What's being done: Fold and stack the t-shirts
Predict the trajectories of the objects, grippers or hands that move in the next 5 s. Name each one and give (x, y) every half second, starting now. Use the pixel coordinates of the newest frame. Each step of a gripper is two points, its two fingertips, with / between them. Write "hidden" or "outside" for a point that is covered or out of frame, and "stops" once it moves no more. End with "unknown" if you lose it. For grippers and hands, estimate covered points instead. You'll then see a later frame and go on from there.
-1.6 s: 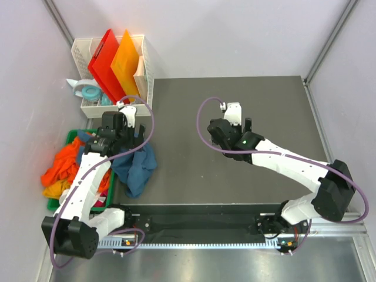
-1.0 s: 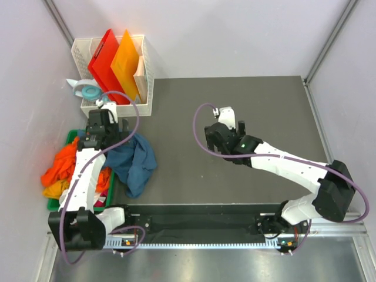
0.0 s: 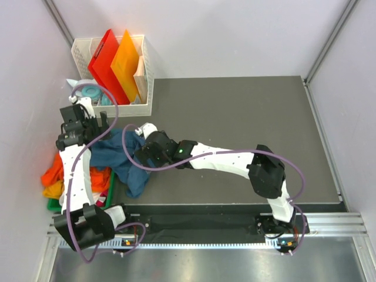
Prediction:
blue t-shirt: (127, 159) (133, 157) (140, 156) (195, 159) (197, 159) (197, 159) (197, 159) (197, 159) (195, 155) (199, 139) (210, 121)
robot's left gripper: (85, 136)/(107, 133) (87, 139)/(110, 136) (94, 139)/(116, 137) (121, 140)/(140, 142) (153, 143)/(169, 149) (162, 147)/(168, 149) (164, 148)/(165, 149) (165, 149)/(171, 151) (168, 150)/(168, 150) (130, 102)/(130, 102) (130, 106)/(130, 106)
robot's right gripper: (144, 165)/(161, 152) (142, 170)/(146, 166) (170, 152)/(171, 152) (220, 144)/(220, 144) (219, 147)/(220, 147) (220, 146)/(221, 146) (220, 146)/(221, 146) (220, 146)/(221, 146) (220, 146)/(221, 146) (260, 115)/(260, 115) (267, 115)/(268, 115)

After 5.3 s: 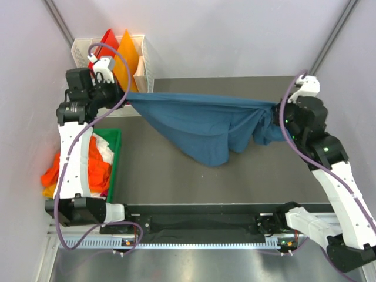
blue t-shirt: (210, 122) (217, 117) (214, 129) (218, 122) (216, 122) (213, 124) (213, 124) (213, 124) (213, 124) (217, 121) (214, 119)
robot's left gripper: (128, 97)/(128, 97) (117, 81)/(117, 81) (126, 96)/(126, 96) (147, 93)/(147, 93) (135, 83)/(154, 87) (156, 130)/(171, 138) (162, 155)/(175, 162) (167, 162)/(179, 169) (172, 162)/(175, 163) (171, 156)/(171, 156) (146, 122)/(146, 122)
robot's right gripper: (277, 106)/(277, 106) (305, 80)/(305, 80) (289, 105)/(290, 105) (275, 93)/(276, 93) (273, 80)/(295, 87) (244, 109)/(267, 112) (236, 127)/(258, 130) (236, 131)/(258, 134) (236, 132)/(258, 135) (237, 132)/(259, 135) (242, 139)/(263, 143)

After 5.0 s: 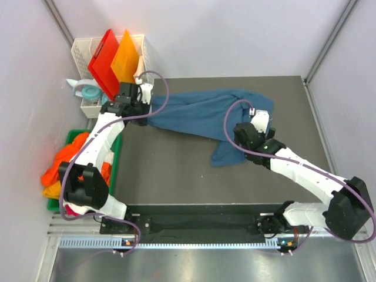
blue t-shirt: (215, 119) (202, 123) (201, 123) (201, 123) (201, 123) (200, 124) (209, 121) (225, 126) (214, 133) stops
robot's left gripper: (146, 122)/(146, 122) (126, 112)/(126, 112) (126, 109)/(126, 109) (125, 109)/(125, 109) (125, 109)/(125, 109) (124, 109)/(124, 109) (120, 108)/(120, 108) (122, 106)/(122, 106) (126, 115)/(126, 115) (128, 116)/(128, 116) (128, 119)/(128, 119)
robot's right gripper: (242, 139)/(263, 143) (233, 148)/(253, 151) (212, 163)/(230, 161) (217, 153)/(235, 153) (227, 145)/(242, 146) (233, 145)/(234, 145) (272, 118)/(273, 119) (290, 100)/(300, 105) (260, 110)/(275, 115) (240, 146)/(252, 149) (238, 152)/(247, 153)

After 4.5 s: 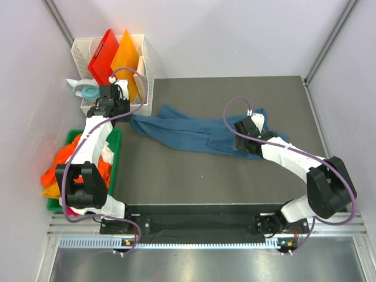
blue t-shirt: (213, 134) (213, 134) (213, 134) (212, 132) (217, 119) (206, 129) (211, 151) (212, 127) (224, 66) (209, 99) (243, 129)
robot's left gripper: (128, 117)/(128, 117) (129, 120)/(129, 120) (129, 121)/(129, 121) (124, 112)/(124, 112) (102, 92)/(102, 92) (83, 94)/(83, 94) (110, 106)/(110, 106) (134, 86)/(134, 86) (125, 30)/(125, 30) (143, 110)/(143, 110) (128, 119)/(128, 119)
robot's right gripper: (239, 147)/(252, 149) (238, 152)/(247, 153) (243, 153)/(243, 153) (267, 110)/(267, 110) (329, 91)/(329, 91) outside (352, 70)/(352, 70) (308, 48)/(308, 48) (350, 1)/(350, 1) (305, 104)/(305, 104) (333, 129)/(334, 129)

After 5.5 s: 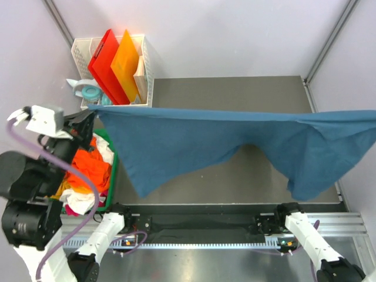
blue t-shirt: (235, 146) (224, 150) (213, 153) (223, 87) (227, 65) (226, 92) (224, 119) (223, 131) (223, 130) (224, 127) (224, 124)
robot's left gripper: (94, 106)/(94, 106) (72, 94)/(72, 94) (130, 87)/(130, 87) (141, 33)/(141, 33) (141, 50)/(141, 50) (149, 126)/(149, 126) (147, 147)/(147, 147) (147, 155)/(147, 155) (149, 148)/(149, 148) (149, 140)/(149, 140) (150, 128)/(150, 128)
robot's right gripper: outside outside (339, 58)/(340, 58) (324, 9)/(324, 9) (336, 39)/(337, 39) (301, 124)/(301, 124) (294, 152)/(294, 153) (292, 154)/(292, 154) (286, 140)/(286, 140) (281, 128)/(281, 128) (283, 118)/(283, 118)

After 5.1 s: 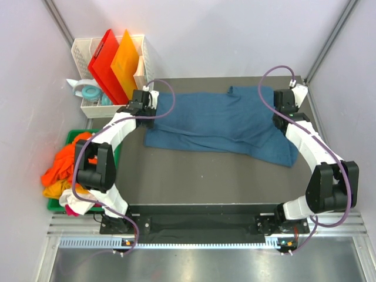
robot's left gripper: (150, 126)/(150, 126) (152, 126)/(152, 126) (155, 128)/(155, 128) (155, 128)/(155, 128) (154, 127)/(154, 127) (154, 126)/(155, 126) (146, 117)/(156, 119) (155, 138)/(157, 139) (156, 141)/(157, 141) (152, 150)/(152, 150) (143, 156)/(144, 157)
robot's right gripper: (284, 118)/(284, 118) (282, 119)/(282, 119) (278, 113)/(278, 113) (275, 106)/(275, 106) (281, 106)/(281, 106) (286, 109)/(288, 110) (271, 98)/(290, 107) (262, 139)/(262, 139) (260, 145)/(260, 145) (261, 153)/(261, 153) (266, 168)/(267, 168)

